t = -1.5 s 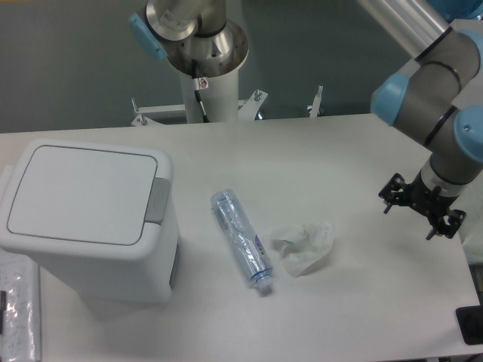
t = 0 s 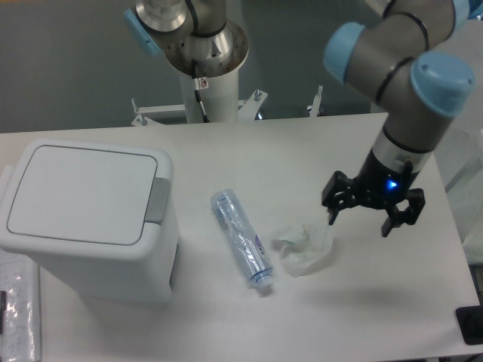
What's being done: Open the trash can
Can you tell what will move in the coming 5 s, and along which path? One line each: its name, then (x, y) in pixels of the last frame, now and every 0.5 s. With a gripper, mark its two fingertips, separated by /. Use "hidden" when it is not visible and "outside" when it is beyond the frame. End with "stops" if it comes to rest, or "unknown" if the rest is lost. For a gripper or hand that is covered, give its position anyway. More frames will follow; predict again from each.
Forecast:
white trash can lid: (82, 195) (82, 195) (82, 195) (82, 195) (82, 195) (72, 188) (31, 163) (15, 160) stops
gripper: (380, 232)/(331, 222) (317, 260)/(263, 252) (260, 234)/(205, 220) (217, 226)/(163, 211) (213, 222)/(160, 207) (213, 225)/(161, 209) (214, 225)/(161, 209) (251, 231)/(196, 218) (342, 238)/(293, 227) (387, 236)/(339, 225) (415, 243)/(366, 229)

